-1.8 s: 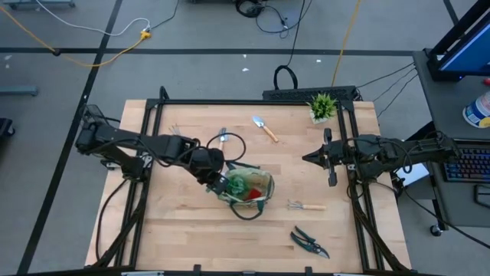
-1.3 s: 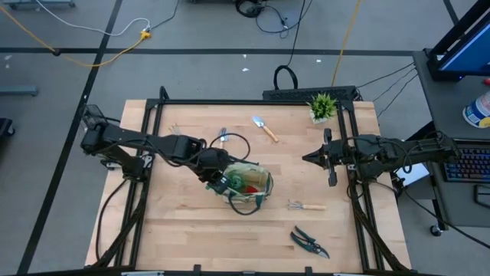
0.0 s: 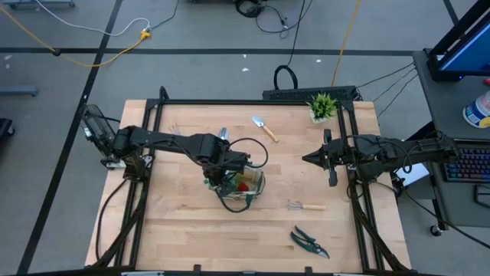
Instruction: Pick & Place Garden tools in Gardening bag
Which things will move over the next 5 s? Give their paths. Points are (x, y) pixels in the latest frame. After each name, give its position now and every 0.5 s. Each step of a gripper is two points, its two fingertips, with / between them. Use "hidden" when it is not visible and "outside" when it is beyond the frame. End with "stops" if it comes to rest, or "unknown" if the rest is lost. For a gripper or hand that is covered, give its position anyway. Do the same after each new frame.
robot's left gripper: (214, 178)/(215, 180) (215, 180)/(216, 183) (215, 176)/(218, 180) (213, 174)/(215, 178) (210, 169)/(213, 173) (204, 160)/(207, 164) (193, 142)/(195, 144) (192, 134)/(192, 134) (180, 135)/(181, 135) (180, 131)/(181, 131) (176, 128)/(180, 132)

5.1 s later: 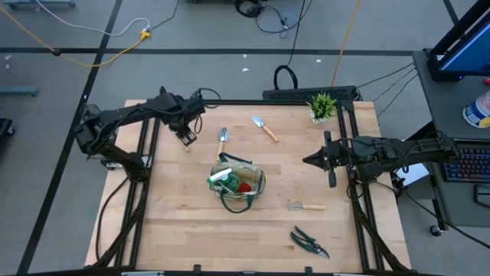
robot's left gripper: (176, 127)/(180, 133) (180, 124)/(181, 137) (171, 135)/(170, 147) (184, 134)/(180, 145) (184, 139)/(178, 149) (183, 143)/(176, 153) (182, 144)/(178, 150) (182, 144)/(181, 146) (187, 117)/(187, 119) (200, 83)/(202, 86) (229, 88)/(231, 90)

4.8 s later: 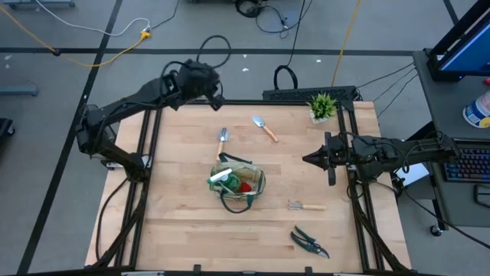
wooden-handled hand rake: hidden hidden (254, 138) (268, 153) (281, 169) (280, 169) (280, 169) (279, 169) stops
robot's left gripper: (216, 79)/(218, 81) (244, 105)/(245, 108) (258, 129)/(258, 132) (278, 156)/(278, 159) (286, 160)/(286, 163) (287, 160)/(287, 163) (285, 161)/(285, 165) (284, 162)/(284, 165) (282, 158)/(283, 165) (273, 143)/(274, 149) (237, 126)/(240, 132)
robot's right gripper: (302, 159)/(302, 159) (294, 157)/(294, 157) (295, 165)/(295, 165) (291, 164)/(290, 156) (286, 164)/(284, 148) (283, 159)/(282, 147) (282, 158)/(282, 153) (280, 158)/(279, 155) (280, 157)/(280, 154) (281, 154)/(281, 151) (283, 154)/(282, 150)

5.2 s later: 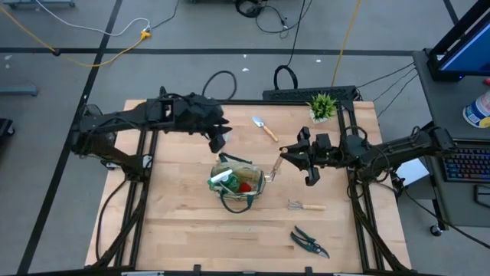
wooden-handled hand rake: (276, 166) (266, 157) (255, 166) (247, 173) (248, 174) (248, 174) (249, 176) stops
robot's left gripper: (228, 122)/(231, 128) (211, 125)/(214, 131) (194, 128)/(196, 134) (191, 134)/(193, 139) stops
robot's right gripper: (280, 153)/(280, 150) (269, 144)/(269, 141) (246, 148)/(245, 145) (242, 160)/(242, 158) (243, 160)/(243, 157) (243, 161)/(243, 158) (244, 168)/(244, 164) (245, 171)/(245, 163) (248, 149)/(250, 140) (268, 144)/(269, 142) (276, 165)/(276, 165)

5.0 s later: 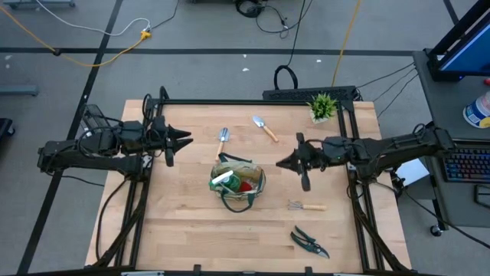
robot's left gripper: (191, 133)/(193, 139) (191, 133)/(193, 139) (191, 133)/(193, 139) (188, 125)/(191, 130) (187, 123)/(190, 128) stops
robot's right gripper: (276, 165)/(276, 165) (283, 183)/(283, 183) (280, 161)/(280, 161) (275, 138)/(275, 138) (270, 129)/(271, 127) (266, 132)/(271, 127) (273, 134)/(276, 128) (270, 136)/(274, 131) (268, 139)/(272, 133) (272, 140)/(275, 136) (273, 139)/(274, 137)

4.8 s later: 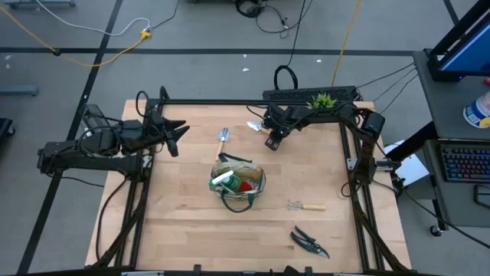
wide wooden-handled trowel: (263, 130) (262, 113) (260, 101) (256, 93) (252, 84) (244, 99) (245, 108) (246, 112) (246, 116) (246, 121) (246, 126)
robot's left gripper: (186, 121)/(189, 126) (186, 121)/(189, 126) (187, 121)/(190, 126) (188, 115)/(190, 119) (201, 116)/(203, 120) (208, 120)/(208, 124) (207, 114)/(207, 118) (225, 111)/(227, 116) (243, 111)/(246, 120) (252, 118)/(256, 130) (250, 115)/(255, 126)
robot's right gripper: (273, 139)/(274, 137) (272, 128)/(274, 126) (270, 95)/(272, 93) (264, 81)/(267, 78) (259, 81)/(261, 78) (253, 95)/(254, 93) (257, 96)/(256, 95) (257, 101)/(256, 100) (257, 108)/(255, 107) (256, 112)/(254, 112) (254, 116)/(252, 116)

